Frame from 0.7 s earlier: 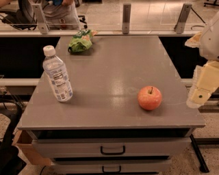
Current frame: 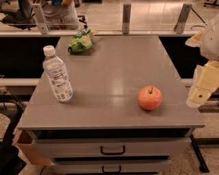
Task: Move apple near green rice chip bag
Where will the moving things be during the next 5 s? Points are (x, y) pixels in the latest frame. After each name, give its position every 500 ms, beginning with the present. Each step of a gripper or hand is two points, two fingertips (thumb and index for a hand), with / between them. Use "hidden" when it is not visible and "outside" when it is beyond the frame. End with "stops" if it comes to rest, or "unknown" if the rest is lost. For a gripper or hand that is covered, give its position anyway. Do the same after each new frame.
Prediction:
red apple: (150, 98) (150, 98) (150, 98) (150, 98) (150, 98) (150, 98) (150, 97) (148, 95) (146, 94) (145, 90) (141, 65)
robot gripper with cream fingers: (187, 43)/(190, 104) (189, 51)/(187, 107) (192, 58)/(184, 110) (184, 62)/(178, 111) (177, 65)/(171, 111) (167, 70)/(163, 115) (155, 77)/(153, 111) (144, 83)/(143, 105) (142, 82)/(141, 104) (141, 79)/(140, 101) (139, 54)/(135, 76)
person's hand (left in image): outside outside outside outside outside outside outside outside outside (75, 25)/(76, 29) (52, 24)/(49, 26)
person's hand (right in image): (63, 3)/(62, 5) (66, 3)/(64, 5) (68, 3)/(67, 6) (75, 3)/(74, 6) (81, 4)/(80, 7) (78, 5)/(76, 10) (69, 5)/(67, 9) (61, 4)/(59, 8) (68, 3)/(66, 6) (78, 2)/(76, 5) (92, 2)/(90, 6)

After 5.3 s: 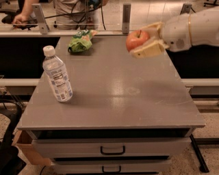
red apple: (138, 42) (121, 27) (108, 17) (110, 10) (108, 10) (111, 18) (114, 28) (110, 36) (105, 42) (103, 44) (103, 44)
robot gripper with cream fingers: (138, 32)/(131, 53) (121, 19)/(115, 37) (107, 10)/(102, 26) (108, 2)/(102, 18) (106, 3)/(100, 18) (109, 12)/(103, 24) (112, 23)/(106, 32) (107, 32)/(102, 39) (102, 38)/(97, 45) (100, 39)/(95, 46) (100, 39)/(95, 46)
person's hand (left in image): (21, 25)/(14, 26) outside outside outside outside outside outside (104, 17)/(101, 23) (117, 21)/(115, 26) (115, 25)/(113, 29) (116, 27)/(114, 31)
person's hand (right in image): (102, 2)/(101, 6) (100, 2)/(99, 5) (97, 1)/(96, 4) (99, 1)/(98, 5) outside (104, 3)/(103, 6) outside outside outside outside outside

